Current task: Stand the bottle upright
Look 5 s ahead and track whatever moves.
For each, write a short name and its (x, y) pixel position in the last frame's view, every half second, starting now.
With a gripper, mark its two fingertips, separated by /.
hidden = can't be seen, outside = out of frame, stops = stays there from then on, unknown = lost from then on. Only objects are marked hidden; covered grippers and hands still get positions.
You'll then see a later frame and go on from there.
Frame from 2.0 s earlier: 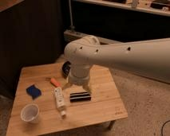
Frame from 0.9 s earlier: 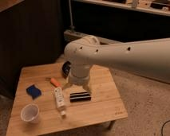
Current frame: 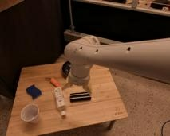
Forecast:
robot's right gripper: (65, 88)/(89, 91) (66, 87)/(90, 90) (68, 89)/(88, 91) (61, 97)/(82, 95) (62, 99)/(81, 98) (58, 104)/(76, 102) (56, 110)/(74, 106) (55, 114)/(73, 109) (52, 115)/(70, 110) (52, 114)/(66, 111) (58, 112)/(61, 111)

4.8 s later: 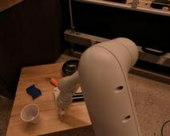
white plastic bottle: (60, 101) (60, 100) (61, 100) (63, 99) (64, 99) (66, 100) (68, 102) (71, 106) (72, 109) (74, 112) (74, 113)
robot's right gripper: (55, 113)/(63, 111) (59, 111)/(60, 111) (61, 108)/(62, 108) (64, 105)/(65, 105) (65, 103)/(66, 103) (67, 104)/(68, 104) (68, 106)/(70, 105) (72, 109)/(73, 109) (74, 113)/(75, 113) (75, 115)/(76, 115) (75, 117)/(78, 116)

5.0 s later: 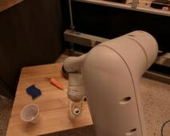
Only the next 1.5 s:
robot's right gripper: (75, 117)/(78, 116) (68, 118)/(85, 116) (65, 116)/(88, 113) (65, 115)/(88, 112)

